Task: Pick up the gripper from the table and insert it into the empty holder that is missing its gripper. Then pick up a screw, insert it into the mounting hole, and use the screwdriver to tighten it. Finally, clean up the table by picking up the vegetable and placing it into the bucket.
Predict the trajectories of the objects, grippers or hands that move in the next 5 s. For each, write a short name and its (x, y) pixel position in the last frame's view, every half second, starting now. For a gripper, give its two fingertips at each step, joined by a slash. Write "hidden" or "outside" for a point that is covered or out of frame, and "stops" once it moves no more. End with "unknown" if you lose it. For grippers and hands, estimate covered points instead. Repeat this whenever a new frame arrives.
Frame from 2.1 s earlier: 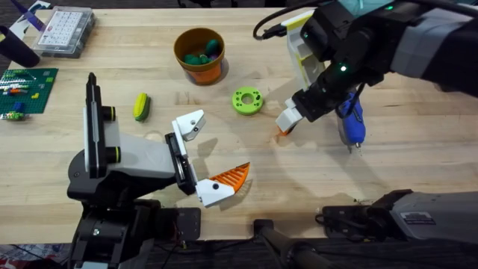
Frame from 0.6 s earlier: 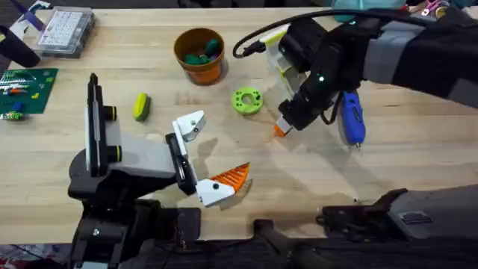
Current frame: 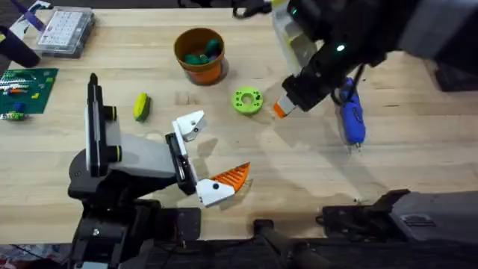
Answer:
orange gripper finger: (282, 108) (297, 96) (264, 123) (240, 122) (235, 121) (230, 120) (225, 120) (222, 120) stops
robot's right gripper: (287, 108)/(287, 108) (303, 100)/(303, 100) (268, 126)/(268, 126) (247, 124)/(247, 124) (244, 124)/(244, 124) (236, 123)/(236, 123) (231, 123)/(231, 123) stops

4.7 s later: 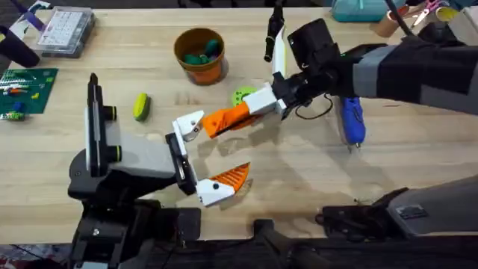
orange gripper finger: (220, 121) (219, 119) (217, 118) (212, 119) (208, 118) (205, 117) (200, 118) (196, 119) (194, 117) stops
robot's left gripper: (231, 125)/(249, 163) (231, 125)/(249, 163) (230, 123)/(249, 161) (228, 121)/(248, 157) (226, 119)/(247, 155) (224, 117)/(246, 151) (222, 115)/(244, 149) (225, 118)/(246, 153) (221, 115)/(244, 148) (223, 117)/(245, 150) (219, 113)/(243, 144)
robot's right gripper: (228, 123)/(228, 123) (228, 123)/(228, 123) (225, 119)/(225, 119) (220, 120)/(220, 120) (215, 119)/(215, 119) (212, 120)/(212, 120) (205, 119)/(205, 119) (201, 120)/(201, 120) (195, 114)/(195, 114) (198, 115)/(198, 115) (192, 112)/(192, 112)

